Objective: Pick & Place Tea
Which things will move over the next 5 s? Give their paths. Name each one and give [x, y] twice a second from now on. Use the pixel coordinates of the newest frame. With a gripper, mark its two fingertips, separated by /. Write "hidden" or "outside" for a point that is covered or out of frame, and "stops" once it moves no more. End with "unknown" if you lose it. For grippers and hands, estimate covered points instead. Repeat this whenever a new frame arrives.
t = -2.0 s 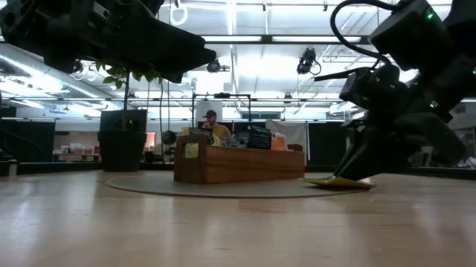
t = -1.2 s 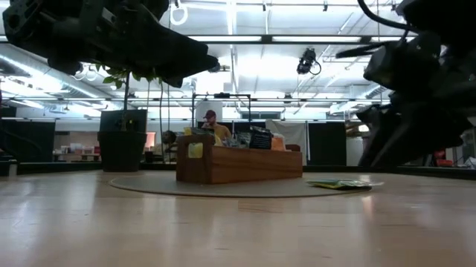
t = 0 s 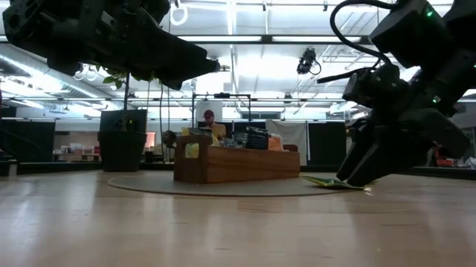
yellow-green tea packet: [337, 182] [340, 183] [344, 184] [346, 185] [346, 185] [335, 169] [318, 141] [294, 93] [270, 46] [254, 31] [244, 39]
robot's left gripper: [216, 65]/[205, 54] [216, 65]/[205, 55] [215, 67]/[205, 56] [215, 67]/[205, 56] [215, 68]/[205, 57] [217, 65]/[208, 51] [220, 63]/[216, 37] [223, 52]/[217, 25] [243, 43]/[236, 11] stops
robot's right gripper: [355, 191]/[343, 183] [354, 186]/[353, 185] [385, 167]/[379, 165] [403, 187]/[371, 167] [388, 189]/[371, 177] [372, 178]/[372, 177] [343, 107]/[343, 107] [320, 46]/[320, 46] [302, 5]/[302, 5] [283, 2]/[283, 2] [270, 13]/[270, 13]

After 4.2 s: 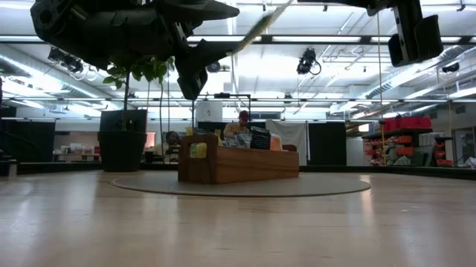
yellow-green tea packet: [260, 27] [250, 34] [240, 42] [242, 57] [237, 80] [227, 105] [217, 127] [213, 137] [213, 142] [213, 146] [213, 148]
robot's left gripper: [243, 44]/[236, 12] [242, 45]/[235, 13] [239, 38]/[235, 24] [240, 40]/[240, 40] [218, 73]/[218, 73] [208, 95]/[208, 95] [212, 110]/[212, 110] [207, 122]/[208, 122] [203, 127]/[208, 123] [204, 131]/[215, 122] [218, 139]/[226, 130]
robot's right gripper: [299, 0]/[299, 0] [276, 3]/[276, 3] [267, 17]/[267, 17] [288, 22]/[282, 13] outside [355, 9]/[344, 14] [350, 25]/[341, 29] [349, 29]/[340, 32] [348, 32]/[340, 35] [348, 32]/[340, 35] [346, 41]/[338, 43]

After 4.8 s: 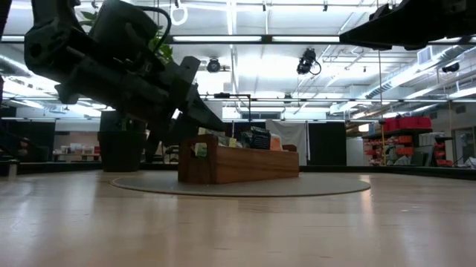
robot's left gripper: [216, 140]/[225, 129] [223, 140]/[228, 134] [218, 144]/[219, 142] [211, 132]/[211, 132] [207, 132]/[210, 130] [217, 103]/[225, 92] [222, 86]/[228, 73] [222, 86]/[228, 74] stops
robot's right gripper: [348, 35]/[339, 38] [347, 49]/[339, 50] [348, 51]/[340, 53] [349, 57]/[341, 59] [349, 57]/[341, 58] [354, 60]/[345, 62] [428, 96]/[409, 110] outside outside outside outside

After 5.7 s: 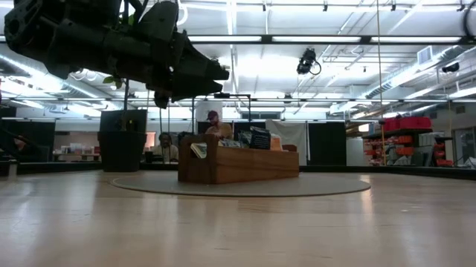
yellow-green tea packet: hidden [469, 147] [402, 145] [372, 117] [355, 114] [338, 110] [320, 114] [289, 109] [247, 99] [216, 117] [218, 101]
robot's left gripper: [222, 87]/[228, 76] [247, 69]/[251, 52] [250, 74]/[253, 55] [281, 79]/[289, 63] [318, 90]/[329, 76] [320, 90]/[331, 76] [322, 90]/[323, 88] [301, 83]/[301, 83] [237, 78]/[238, 78] [210, 104]/[210, 104] [212, 91]/[212, 91]
robot's right gripper: outside [475, 131]/[475, 131] [404, 122]/[404, 122] [374, 94]/[374, 94] [351, 98]/[351, 98] [333, 85]/[333, 85] [330, 85]/[330, 85] [347, 68]/[329, 73] [348, 62]/[333, 67] [351, 86]/[339, 87] [322, 56]/[315, 58]

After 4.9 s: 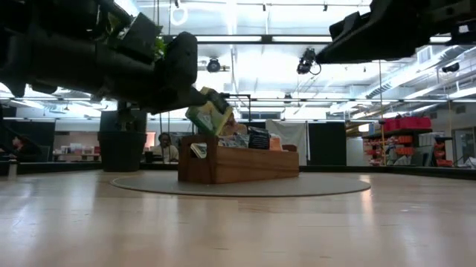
yellow-green tea packet: [210, 113] [251, 53] [271, 15] [280, 1] [283, 0] [284, 0] [287, 11] [299, 59] [305, 80] [301, 87] [294, 94]
robot's left gripper: [204, 100]/[204, 100] [241, 37]/[242, 36] outside outside outside outside outside [278, 42]/[284, 31] [278, 72]/[282, 46] [281, 82]/[287, 61] [285, 75]/[288, 67]
robot's right gripper: [325, 59]/[317, 61] [325, 28]/[320, 30] [316, 35]/[312, 38] [315, 38]/[311, 41] [315, 17]/[304, 28] [300, 15]/[290, 27] [297, 27]/[296, 27] [310, 74]/[310, 74] [322, 94]/[322, 94] stops

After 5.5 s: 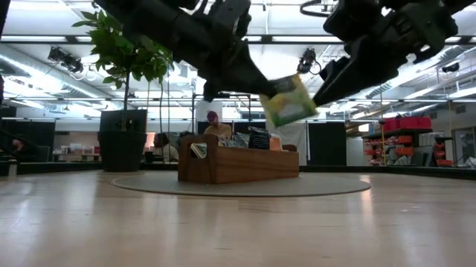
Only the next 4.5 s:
yellow-green tea packet: [288, 100] [260, 110] [231, 120] [216, 130] [218, 137] [219, 139] [216, 143] [212, 152] stops
robot's left gripper: [274, 92]/[274, 91] [239, 85]/[239, 85] [216, 96]/[216, 96] [209, 117]/[209, 117] [211, 126]/[211, 126] [211, 129]/[214, 127] [197, 134]/[212, 126] [216, 78]/[230, 69] [243, 3]/outside [208, 52]/[201, 34]
robot's right gripper: [323, 97]/[312, 103] [324, 108]/[313, 112] [327, 115]/[316, 118] [327, 114]/[318, 117] [327, 111]/[317, 114] [327, 111]/[317, 113] [327, 111]/[317, 114] [317, 91]/[307, 96] outside/[328, 4] [325, 69]/[324, 73]

